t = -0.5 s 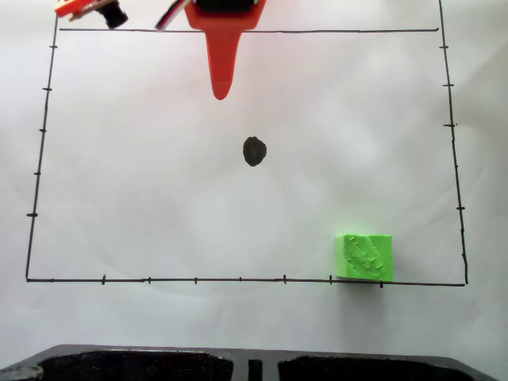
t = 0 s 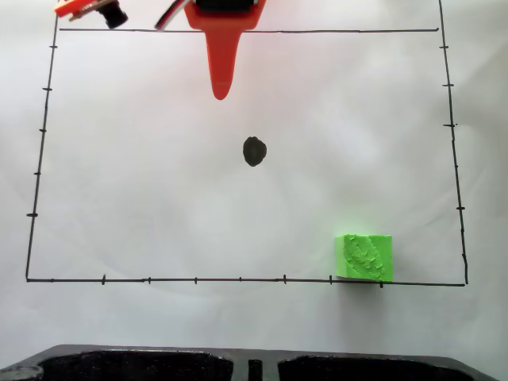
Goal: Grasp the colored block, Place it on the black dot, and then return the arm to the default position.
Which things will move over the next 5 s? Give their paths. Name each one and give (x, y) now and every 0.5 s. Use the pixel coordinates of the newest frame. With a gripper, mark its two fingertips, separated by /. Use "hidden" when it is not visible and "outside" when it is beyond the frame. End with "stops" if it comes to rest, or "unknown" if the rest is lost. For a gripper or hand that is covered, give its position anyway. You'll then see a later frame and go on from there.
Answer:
gripper: (221, 108)/(221, 108) (221, 108)/(221, 108) (232, 95)/(232, 95) (257, 117)/(257, 117) (314, 171)/(314, 171) (345, 204)/(328, 251) (364, 221)/(345, 278) (375, 229)/(364, 288) (358, 233)/(351, 280) (359, 238)/(354, 269) (359, 241)/(356, 267)

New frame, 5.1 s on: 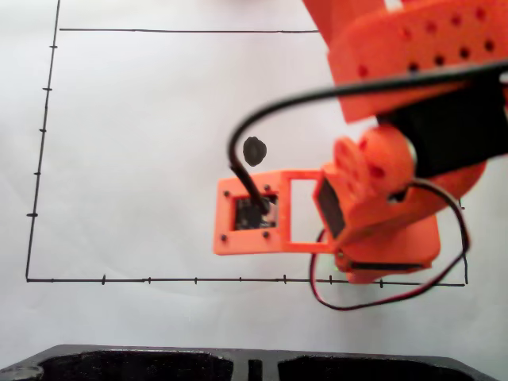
green block: hidden hidden (263, 136) (258, 137) (252, 139) (246, 141) stops
gripper: (355, 238)/(352, 264) (304, 176)/(302, 203) (260, 132)/(258, 158) (246, 135)/(244, 160) (242, 133)/(241, 157) (241, 123)/(240, 189) (243, 85)/(244, 171) (221, 47)/(220, 114) (200, 25)/(200, 25) (200, 72)/(200, 72) (211, 112)/(211, 112)

